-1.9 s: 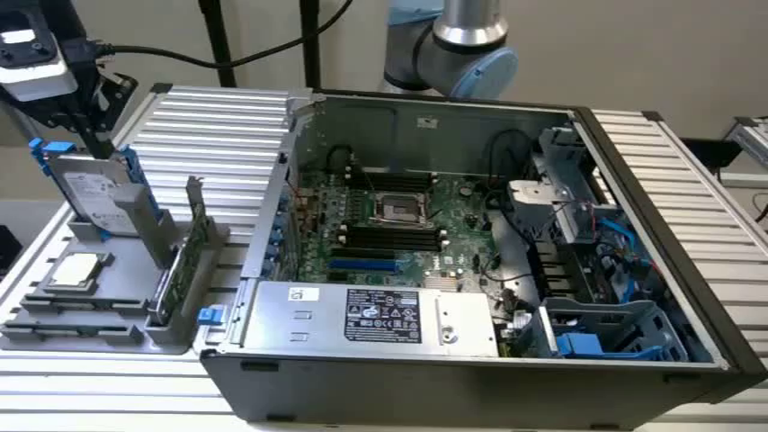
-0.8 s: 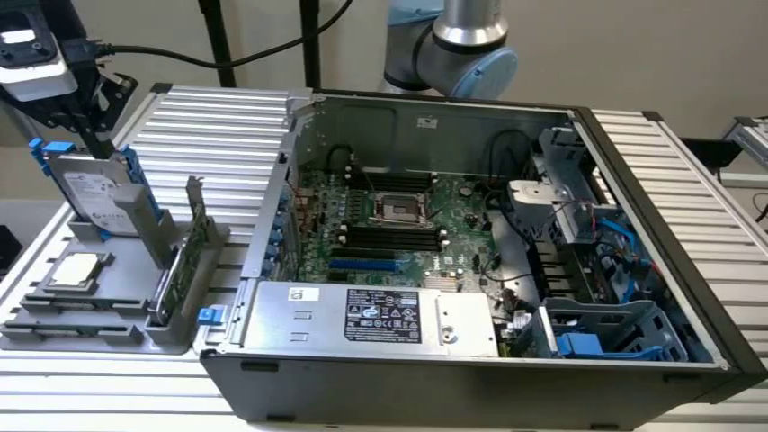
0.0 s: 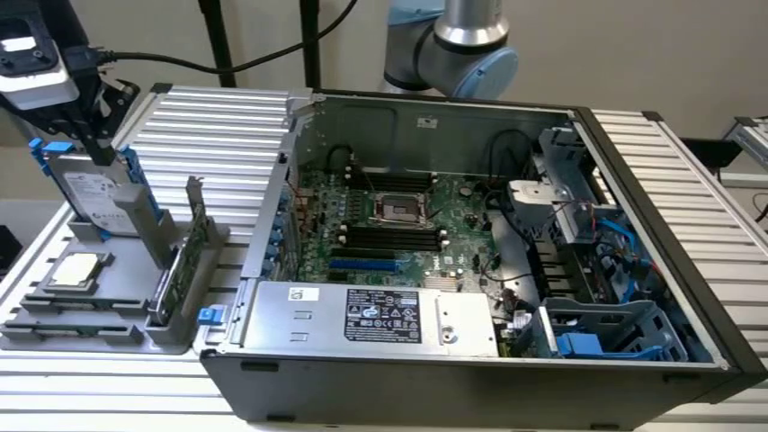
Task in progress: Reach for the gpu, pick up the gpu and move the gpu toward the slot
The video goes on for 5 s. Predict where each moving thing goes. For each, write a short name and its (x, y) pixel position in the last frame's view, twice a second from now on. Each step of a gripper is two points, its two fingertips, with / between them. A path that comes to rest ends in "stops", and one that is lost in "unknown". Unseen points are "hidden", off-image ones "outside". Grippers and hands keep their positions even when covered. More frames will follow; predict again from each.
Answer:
black two-finger gripper: (101, 164)/(110, 163) (111, 175)/(121, 174) (121, 187)/(131, 185) (128, 195)/(138, 194) (130, 201)/(143, 200) (131, 207)/(147, 206) (133, 212)/(151, 212) (132, 214)/(155, 215) (131, 216)/(159, 217) (130, 217)/(163, 219) (131, 220)/(166, 222)

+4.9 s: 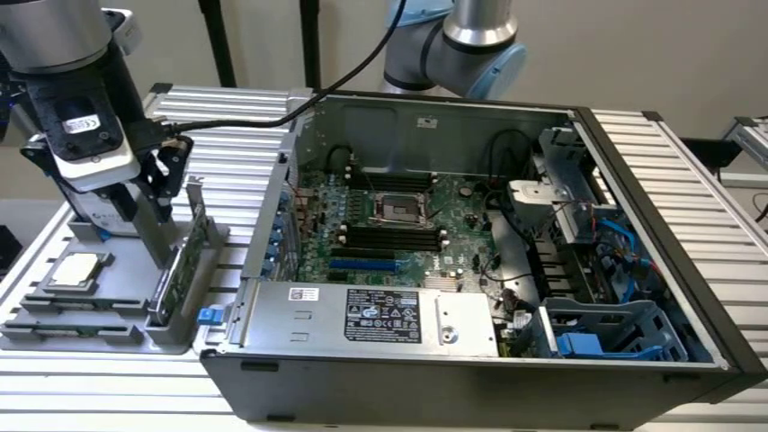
black two-finger gripper: (130, 218)/(166, 221) (134, 226)/(170, 227) (139, 232)/(175, 233) (144, 238)/(180, 239) (148, 244)/(184, 245) (148, 246)/(184, 247) (150, 248)/(185, 249) (152, 251)/(187, 252) (155, 254)/(189, 255) stops

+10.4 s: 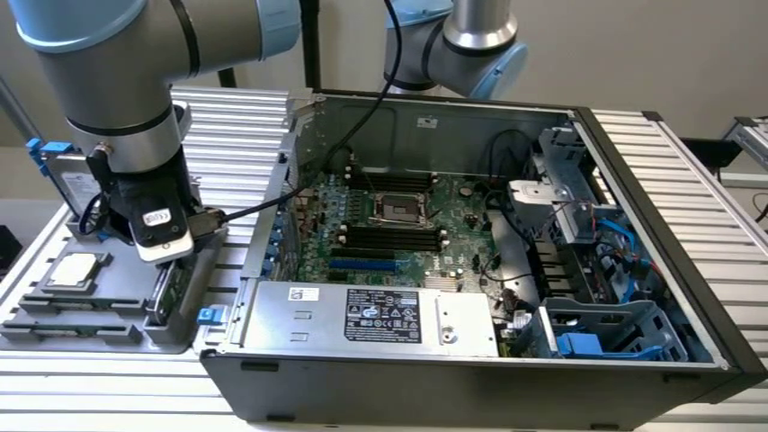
graphics card: (179, 265) (179, 265) (179, 265) (179, 265) (179, 265) (177, 262) (172, 254) (166, 246) (161, 237) (159, 226) (171, 215)
black two-finger gripper: (170, 258)/(187, 259) (170, 258)/(187, 259) (170, 257)/(187, 259) (170, 257)/(187, 258) (170, 257)/(187, 258) (168, 253)/(185, 254) (162, 244)/(181, 245) (155, 233)/(175, 235) (151, 222)/(171, 225) (150, 211)/(171, 213) (162, 196)/(184, 199)

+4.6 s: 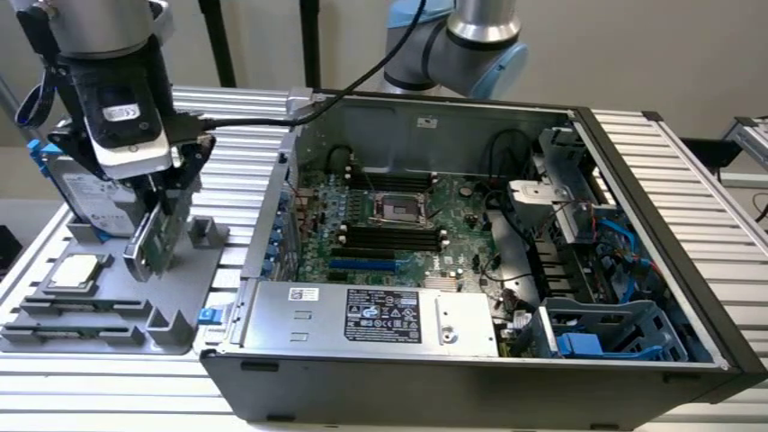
graphics card: (158, 224) (175, 213) (191, 201) (208, 190) (227, 178) (252, 176) (276, 175) (300, 174) (329, 172) (356, 172) (381, 173)
black two-finger gripper: (150, 209)/(170, 211) (166, 193)/(187, 196) (181, 178)/(203, 181) (197, 162)/(220, 166) (217, 149)/(241, 152) (243, 148)/(267, 152) (269, 148)/(292, 151) (295, 148)/(318, 150) (322, 148)/(344, 150) (347, 149)/(370, 152) (372, 152)/(395, 154)

